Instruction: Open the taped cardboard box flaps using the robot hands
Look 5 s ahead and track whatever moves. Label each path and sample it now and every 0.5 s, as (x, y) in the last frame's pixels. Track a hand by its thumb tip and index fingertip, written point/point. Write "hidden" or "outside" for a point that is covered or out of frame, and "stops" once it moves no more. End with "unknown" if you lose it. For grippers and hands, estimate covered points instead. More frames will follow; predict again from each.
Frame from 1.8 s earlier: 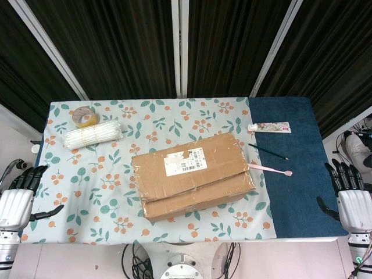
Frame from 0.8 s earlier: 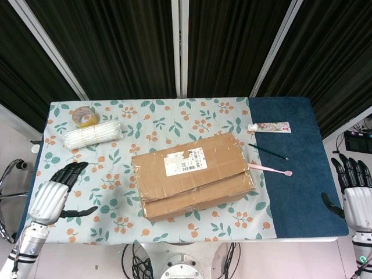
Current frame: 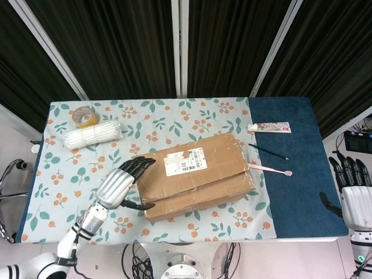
brown cardboard box: (192, 176) (192, 176) (191, 175) (191, 173) (191, 166) (190, 166) (191, 174) stops
left robot hand: (155, 205)/(156, 160) (163, 204)/(165, 160) (159, 196)/(167, 159) (151, 185)/(159, 146) (146, 153)/(150, 118) (136, 132)/(130, 98) (108, 150)/(91, 113) (75, 182)/(56, 148) (58, 199)/(40, 165) (54, 198)/(35, 163) (53, 198)/(34, 164)
right robot hand: (320, 192)/(329, 157) (324, 193)/(334, 157) (324, 193)/(335, 158) (324, 193)/(335, 158) (325, 193)/(336, 158) (322, 191)/(333, 156) (301, 185)/(299, 148) (251, 177)/(229, 143) (201, 176)/(173, 151) (188, 177)/(164, 153) (187, 176)/(163, 151)

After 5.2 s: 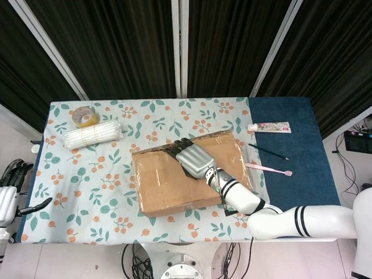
brown cardboard box: (191, 174) (192, 175) (194, 177) (195, 178) (199, 189) (202, 202) (198, 192) (197, 188) (199, 187) (202, 186) (203, 185)
left robot hand: (52, 198)/(34, 164) (53, 198)/(35, 163) (57, 196)/(40, 162) (63, 195)/(46, 159) (65, 194)/(49, 157) (65, 193)/(49, 157) (64, 195)/(48, 159) (64, 195)/(48, 159) (66, 194)/(51, 159) (68, 193)/(54, 158) (76, 191)/(64, 156)
right robot hand: (186, 175)/(163, 151) (187, 171)/(163, 144) (198, 176)/(171, 145) (215, 190)/(183, 156) (236, 208)/(200, 171) (239, 212)/(205, 179) (210, 194)/(188, 175) (200, 187)/(187, 175) (208, 185)/(196, 175) (223, 178)/(210, 168) (257, 176)/(241, 162)

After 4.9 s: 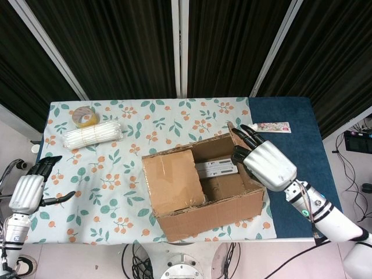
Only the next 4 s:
brown cardboard box: (203, 185) (205, 185) (205, 186) (204, 186) (204, 186) (200, 187) (199, 188) (186, 189) (196, 188)
left robot hand: (75, 191)/(62, 156) (82, 192)/(70, 156) (84, 192)/(72, 156) (78, 193)/(63, 155) (72, 195)/(56, 157) (72, 195)/(56, 157) (69, 194)/(52, 155) (65, 194)/(46, 156) (71, 196)/(55, 158)
right robot hand: (249, 176)/(234, 163) (290, 176)/(271, 156) (289, 176)/(265, 149) (229, 174)/(204, 147) (198, 176)/(177, 154) (187, 175)/(161, 148) (159, 173)/(128, 141) (134, 171)/(107, 145) (233, 150)/(213, 114)

